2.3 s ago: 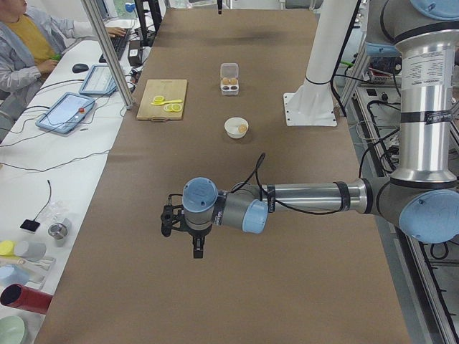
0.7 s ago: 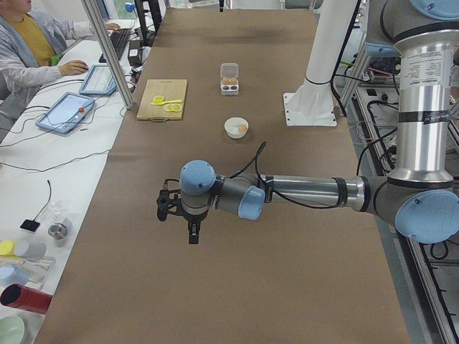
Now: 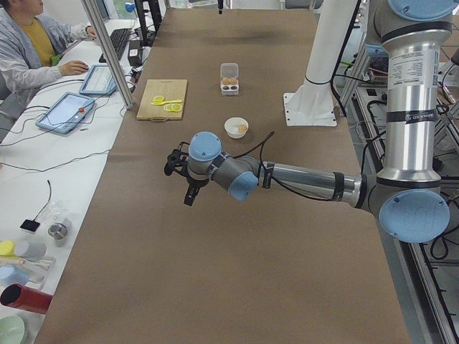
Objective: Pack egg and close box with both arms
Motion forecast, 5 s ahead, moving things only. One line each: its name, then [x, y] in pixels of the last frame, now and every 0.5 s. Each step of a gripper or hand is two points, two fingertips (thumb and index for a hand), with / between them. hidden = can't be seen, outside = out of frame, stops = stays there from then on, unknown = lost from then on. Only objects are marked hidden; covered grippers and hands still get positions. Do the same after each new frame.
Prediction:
hand on the right: [92, 36]/[96, 37] [92, 35]/[96, 36] [92, 34]/[96, 35] [92, 33]/[95, 34] [98, 30]/[103, 30] [104, 28]/[110, 28] [108, 29]/[115, 29] stops
robot's left gripper: [190, 201]/[199, 181] [199, 161]/[212, 147] [213, 129]/[226, 121] [228, 122]/[241, 116] [231, 124]/[245, 119] [232, 125]/[246, 121] [233, 127]/[245, 123] [234, 128]/[245, 125] stops

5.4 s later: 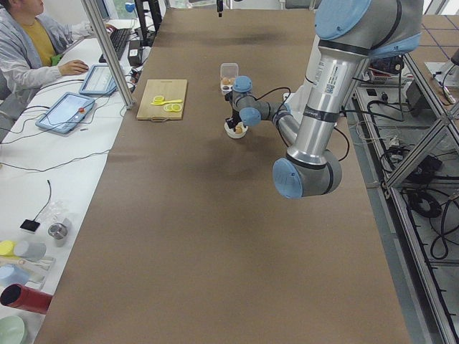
brown egg: [239, 130] [239, 129] [239, 123] [238, 112] [236, 100] [233, 87] [232, 83] [231, 79] stops
robot's left gripper: [234, 131]/[244, 127] [235, 131]/[243, 128] [236, 131]/[242, 128] [236, 121]/[243, 118] [232, 102]/[238, 100] [232, 87]/[239, 85] [233, 83]/[240, 81] [233, 82]/[239, 80] [231, 81]/[238, 79] [228, 76]/[234, 75] [228, 79]/[234, 77]

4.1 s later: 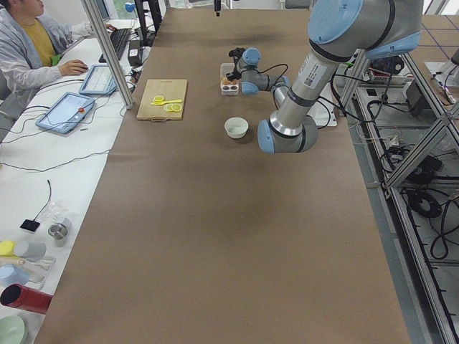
brown egg: [229, 79] [228, 79] [228, 80] [229, 81] [230, 82] [233, 85] stops
robot's left gripper: [230, 80]/[237, 78] [228, 76]/[234, 75] [228, 79]/[234, 77] [228, 81]/[235, 79] [228, 81]/[235, 79] [226, 80]/[238, 77] [225, 79]/[239, 75] [221, 83]/[233, 76] [205, 106]/[214, 96] [190, 149]/[194, 134] [184, 167]/[182, 148]
robot's right gripper: [218, 17]/[216, 12] [218, 17]/[216, 12] [218, 17]/[216, 12] [218, 17]/[216, 12] [218, 17]/[216, 12] [217, 16]/[216, 12] [217, 16]/[215, 12] [216, 16]/[214, 11] [211, 21]/[210, 16] [209, 37]/[208, 31] [219, 53]/[219, 52]

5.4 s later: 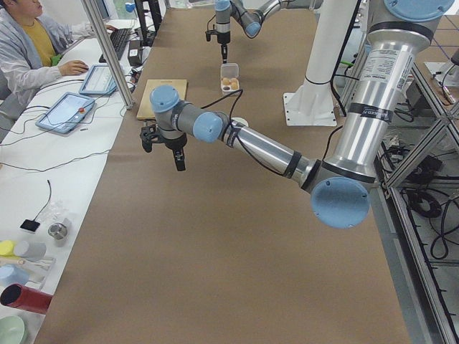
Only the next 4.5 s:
hand on the left: [81, 71]/[88, 67] [81, 71]/[88, 67] [60, 59]/[64, 61] [55, 56]/[58, 59] [56, 57]/[59, 60] [53, 58]/[57, 61] [48, 59]/[54, 62] [44, 59]/[50, 63] [41, 56]/[47, 60] [38, 54]/[44, 58]
hand on the right: [110, 31]/[118, 30] [110, 31]/[118, 30] [106, 29]/[111, 28] [91, 34]/[96, 34] [72, 42]/[79, 42] [60, 36]/[66, 35] [50, 25]/[56, 21] [44, 19]/[48, 14] [53, 32]/[58, 29] [61, 45]/[67, 44]
robot's left gripper: [182, 170]/[180, 150] [182, 173]/[179, 153] [180, 175]/[178, 155] [175, 190]/[179, 170] [174, 216]/[181, 194] [180, 228]/[186, 204] stops
robot's right gripper: [225, 66]/[225, 66] [227, 75]/[227, 75] [216, 62]/[216, 62] [205, 41]/[205, 41] [204, 23]/[204, 23] [206, 13]/[206, 12] [207, 11]/[206, 6] stops

